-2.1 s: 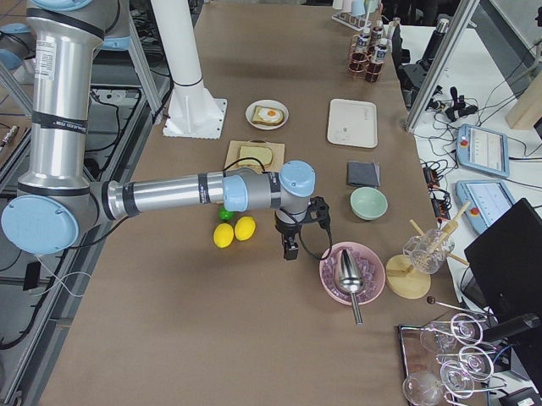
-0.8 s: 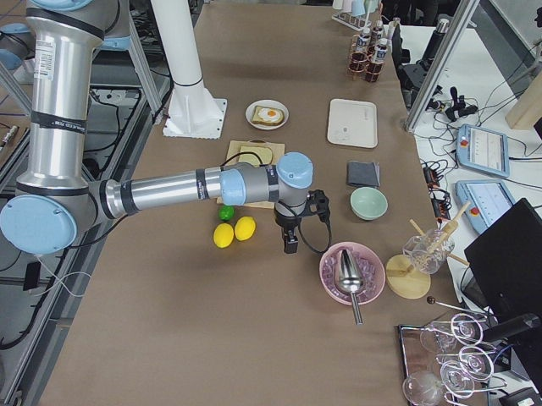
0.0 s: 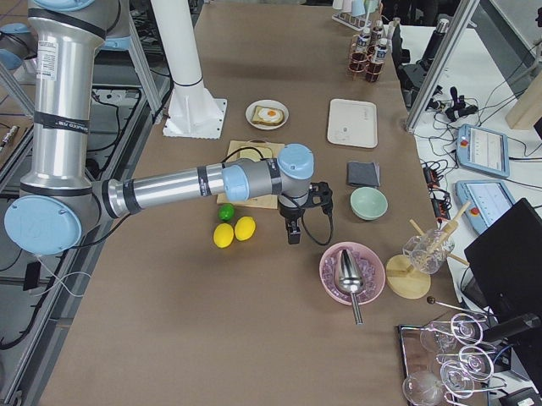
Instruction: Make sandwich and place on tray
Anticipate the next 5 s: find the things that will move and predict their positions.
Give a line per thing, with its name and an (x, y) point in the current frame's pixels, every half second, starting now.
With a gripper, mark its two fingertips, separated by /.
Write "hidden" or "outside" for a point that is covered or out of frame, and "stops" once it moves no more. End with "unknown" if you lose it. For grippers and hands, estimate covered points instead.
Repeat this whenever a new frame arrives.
plain bread slice: (256, 156) (256, 156) (256, 156) (256, 156) (256, 156) (256, 156) (256, 156) (256, 156) (256, 156) (259, 149) (262, 142)
robot's right gripper: (287, 215)/(292, 240) (291, 198)/(292, 222) (282, 177)/(280, 199) (271, 157)/(266, 176) (264, 151)/(260, 170) (261, 152)/(257, 169) (258, 154)/(254, 170) (257, 157)/(254, 171) (255, 160)/(253, 170) (254, 162)/(253, 164) (259, 154)/(258, 156)

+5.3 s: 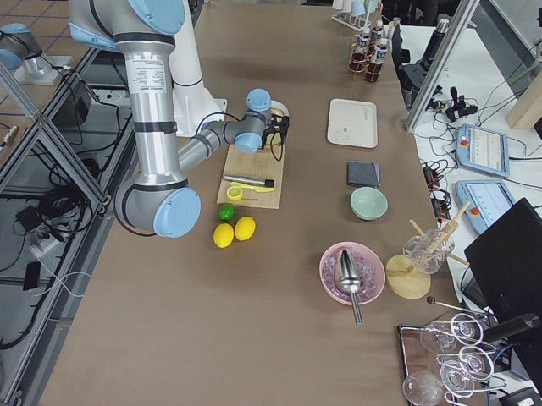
plain bread slice: (263, 138) (267, 122) (268, 116) (268, 112) stops
robot's left gripper: outside outside outside outside outside outside outside outside (295, 17)/(295, 23) (286, 49)/(286, 56) (268, 77)/(267, 85)
robot's right gripper: (263, 142)/(263, 144) (265, 124)/(265, 125) (263, 113)/(263, 114) (265, 112)/(265, 113) (266, 113)/(266, 114) (268, 108)/(266, 118) (271, 102)/(268, 120) (280, 106)/(276, 124) (285, 121)/(281, 140) (284, 144)/(281, 164) (281, 169)/(280, 190)

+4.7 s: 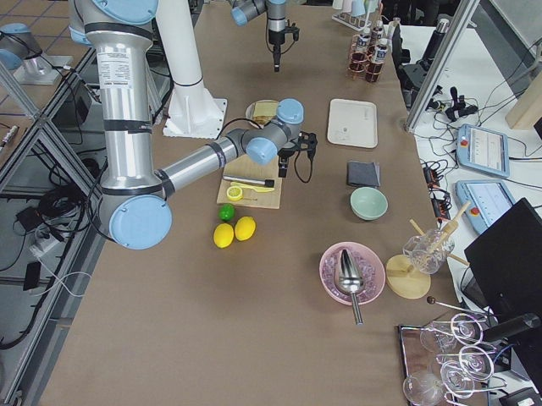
plain bread slice: (268, 109) (268, 109) (268, 109) (268, 109) (268, 109) (274, 107) (281, 105) (289, 102) (313, 105) (338, 107) (351, 111)
round white plate: (267, 114) (267, 114) (267, 114) (267, 114) (267, 114) (272, 112) (280, 109) (287, 107) (311, 109) (335, 111) (349, 115)
bread slice with fried egg: (268, 115) (268, 115) (268, 115) (268, 115) (268, 115) (273, 113) (281, 111) (288, 108) (313, 111) (337, 113) (350, 116)
robot's left gripper: (277, 63)/(277, 70) (268, 83)/(267, 91) (269, 91)/(268, 99) (269, 96)/(268, 101) (268, 99)/(267, 103) (268, 101)/(268, 101) (270, 99)/(270, 99) (288, 93)/(288, 93) (316, 93)/(316, 94) (336, 96)/(336, 97) (346, 100)/(346, 100)
robot's right gripper: (283, 155)/(281, 175) (278, 176)/(278, 198) (274, 181)/(275, 203) (273, 181)/(273, 203) (272, 179)/(273, 201) (272, 177)/(273, 200) stops

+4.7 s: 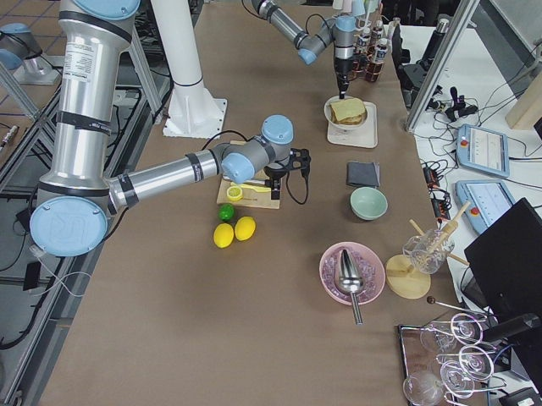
plain bread slice: (348, 108) (353, 112) (356, 115) stops
round white plate: (346, 113) (351, 116) (354, 119) stops
bread slice with fried egg: (347, 114) (353, 118) (356, 120) stops
robot's left gripper: (341, 98)/(341, 98) (348, 102)/(348, 102) (350, 103)/(350, 104) (350, 104)/(350, 105) (349, 100)/(352, 105) (339, 86)/(342, 90) (326, 63)/(327, 68) (320, 29)/(317, 35) outside/(311, 5) outside outside
robot's right gripper: (274, 174)/(275, 197) (274, 174)/(275, 196) (274, 174)/(274, 196) (274, 173)/(274, 196) (274, 173)/(275, 196) (276, 175)/(276, 198) (278, 181)/(279, 204) (281, 205)/(285, 229) (281, 237)/(288, 263) (282, 254)/(289, 282) (285, 255)/(292, 283)

